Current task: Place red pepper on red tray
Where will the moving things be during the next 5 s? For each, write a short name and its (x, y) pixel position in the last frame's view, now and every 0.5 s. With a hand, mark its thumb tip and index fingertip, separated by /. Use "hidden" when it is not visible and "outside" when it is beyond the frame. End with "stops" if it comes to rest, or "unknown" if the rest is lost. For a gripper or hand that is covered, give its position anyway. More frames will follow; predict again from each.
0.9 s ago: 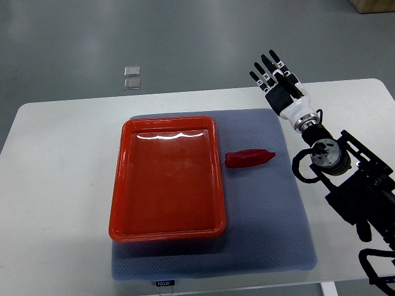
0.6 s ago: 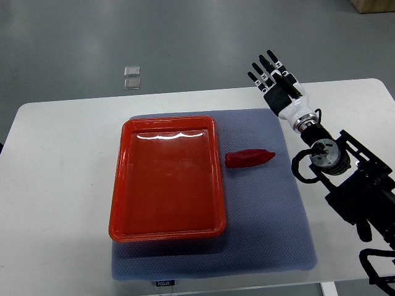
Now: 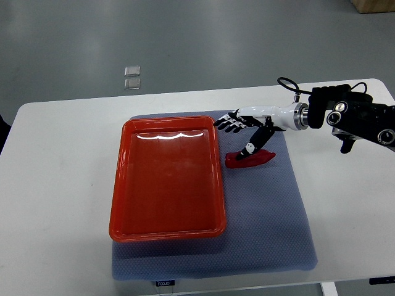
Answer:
red pepper: (249, 158) (249, 158) (249, 158) (249, 158) (249, 156) (244, 138) (210, 124) (174, 148) (166, 163) (161, 162) (161, 162)
black and white robot hand: (239, 157)/(218, 128) (252, 162)/(233, 131) (250, 167)/(233, 137) (249, 168)/(233, 146) (250, 166)/(236, 150) (249, 146)/(234, 132) (216, 132)/(200, 117) (180, 156)/(164, 141) (172, 168)/(156, 153) (168, 169)/(152, 145) (194, 91)/(188, 62)

